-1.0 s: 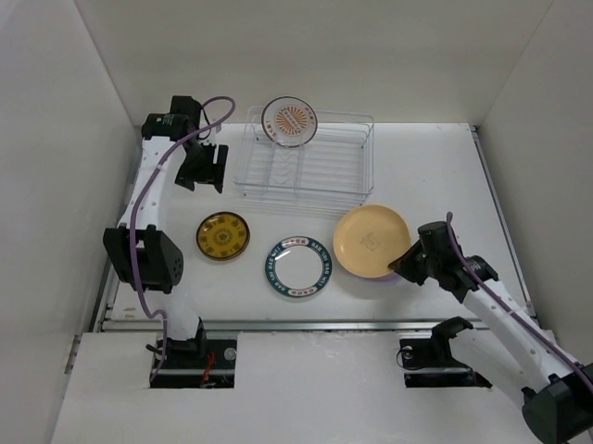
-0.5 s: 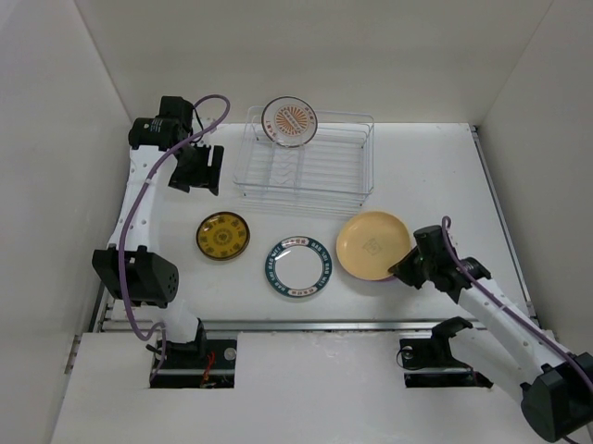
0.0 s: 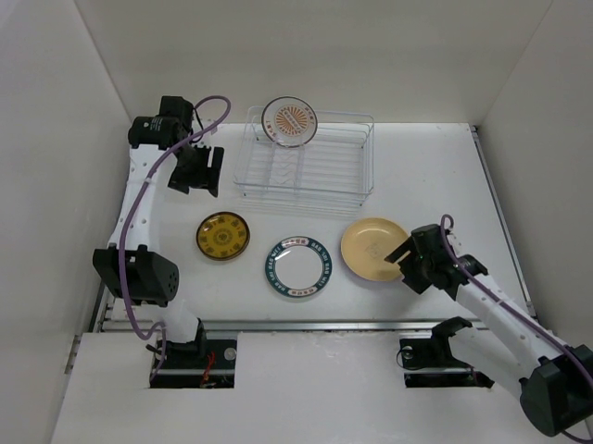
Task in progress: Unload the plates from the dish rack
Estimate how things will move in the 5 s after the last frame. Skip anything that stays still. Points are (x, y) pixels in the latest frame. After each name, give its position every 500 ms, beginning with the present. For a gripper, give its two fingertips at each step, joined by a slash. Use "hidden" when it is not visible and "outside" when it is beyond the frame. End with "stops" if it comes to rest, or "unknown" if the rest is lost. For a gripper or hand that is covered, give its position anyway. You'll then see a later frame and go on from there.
white plate with orange sunburst: (289, 121) (289, 121) (289, 121) (289, 121) (289, 121) (289, 121) (289, 120) (288, 109) (295, 90) (298, 138) (301, 254)
robot's left gripper: (190, 191)/(216, 194) (190, 189)/(216, 191) (185, 197)/(211, 201) (184, 195)/(210, 200) (179, 189)/(205, 194) (180, 196)/(204, 195) (198, 181)/(221, 177) (199, 184)/(221, 180) (202, 187)/(223, 183) (189, 184)/(213, 181) (174, 194)/(200, 190)
robot's right gripper: (388, 259)/(404, 278) (394, 249)/(414, 270) (381, 243)/(399, 256) (374, 243)/(392, 254) (349, 106)/(379, 111) (303, 116)/(324, 121) (303, 104)/(316, 108) (310, 113)/(310, 113) (319, 90)/(319, 90) (325, 147)/(325, 147) (327, 242)/(327, 242)

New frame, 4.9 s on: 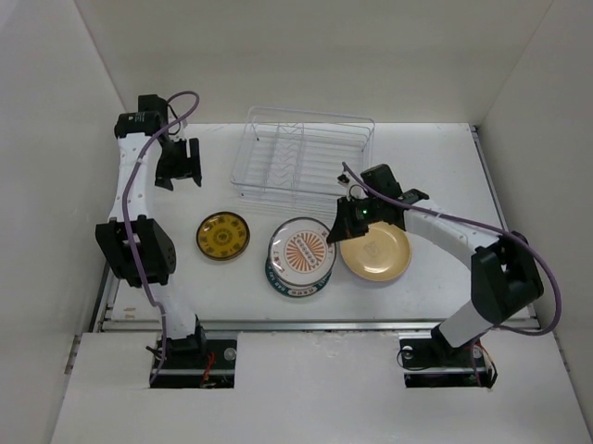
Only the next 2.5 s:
white plate with orange sunburst: (302, 252) (296, 265) stops
robot's left gripper: (175, 188)/(200, 184) (168, 196)/(195, 193) (169, 195)/(196, 192) (152, 185)/(182, 180) (99, 220)/(141, 203) (100, 222)/(144, 204)
robot's right gripper: (327, 240)/(327, 240) (314, 255)/(324, 254) (322, 238)/(341, 235) (422, 216)/(453, 229) (474, 258)/(497, 273) (475, 267)/(496, 281)

